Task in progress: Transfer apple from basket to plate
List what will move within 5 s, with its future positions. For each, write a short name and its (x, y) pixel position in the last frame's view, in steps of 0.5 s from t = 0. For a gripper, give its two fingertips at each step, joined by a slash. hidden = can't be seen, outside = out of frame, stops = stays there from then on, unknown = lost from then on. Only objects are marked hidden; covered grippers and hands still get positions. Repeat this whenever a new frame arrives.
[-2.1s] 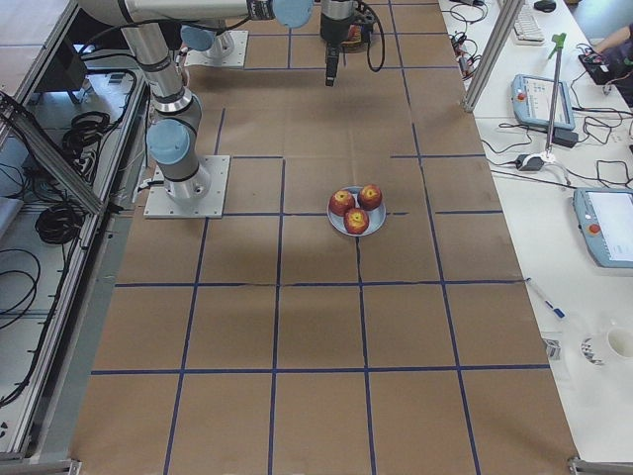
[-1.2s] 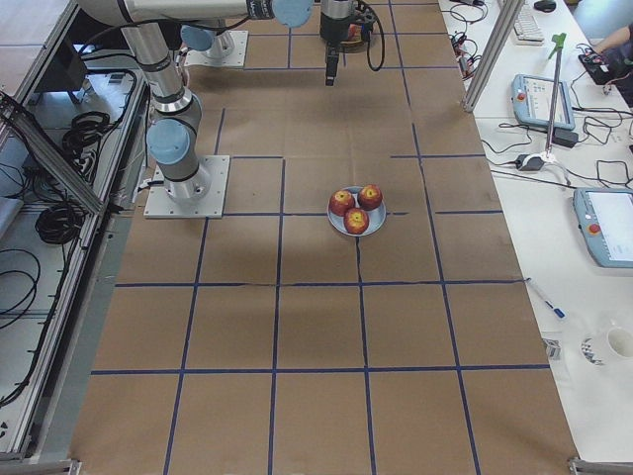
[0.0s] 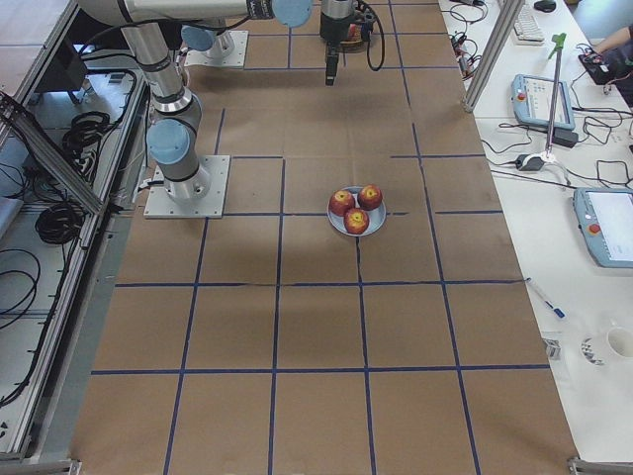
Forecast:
yellow-red apple: (351, 31) (351, 31) (351, 31) (351, 31) (351, 31) (351, 31) (353, 30) (354, 29) (355, 40) (356, 51) (356, 78)
robot's left gripper: outside/(325, 3) outside/(326, 5) (343, 3)/(338, 15) (355, 14)/(348, 25) (357, 20)/(349, 30) (359, 26)/(350, 35) (354, 31)/(346, 39) (350, 36)/(344, 43) (355, 34)/(352, 40) (358, 54)/(358, 62) (357, 86)/(357, 94)

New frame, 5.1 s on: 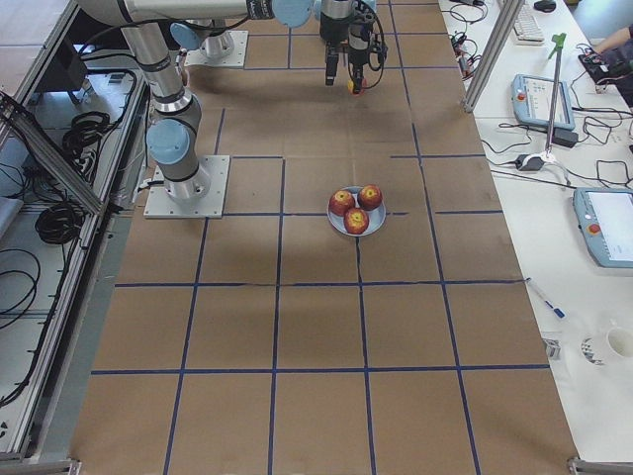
yellow-red apple: (356, 85) (352, 100) (351, 102) (351, 102) (351, 102) (351, 102) (351, 102) (351, 102) (351, 102) (351, 102) (356, 94)
robot's left gripper: (356, 92)/(356, 101) (353, 102)/(353, 111) (351, 103)/(351, 112) (350, 97)/(350, 112) (354, 75)/(354, 89) (348, 12)/(345, 25) outside outside stops
robot's right gripper: (331, 66)/(329, 85) (330, 66)/(329, 85) (332, 66)/(331, 84) (340, 63)/(340, 82) (338, 63)/(339, 82) (342, 67)/(342, 85) (356, 65)/(358, 82) (361, 68)/(362, 84) (359, 81)/(359, 97) (354, 96)/(354, 111) (354, 102)/(355, 113)

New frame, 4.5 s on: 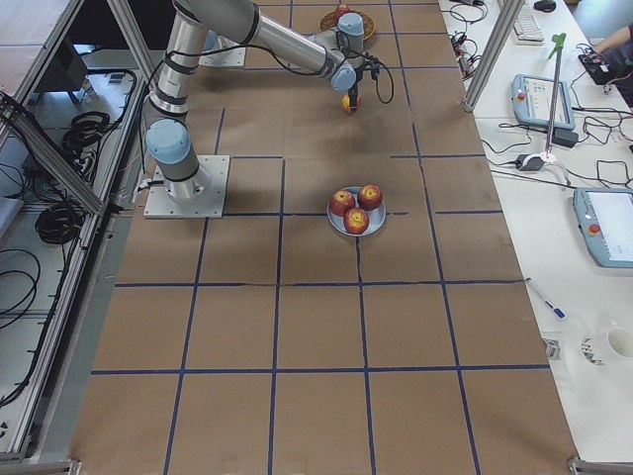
yellow-red apple: (351, 102) (356, 93) (361, 95) (364, 127) (368, 159) (367, 186) (362, 194) stops
robot's right gripper: (353, 97)/(354, 112) (355, 102)/(356, 112) (363, 85)/(364, 95) (373, 104)/(377, 115) (373, 155)/(379, 168) (366, 184)/(373, 197) (361, 191)/(367, 203) (358, 189)/(366, 205) (364, 176)/(375, 198) (359, 121)/(367, 143) (332, 65)/(333, 85)

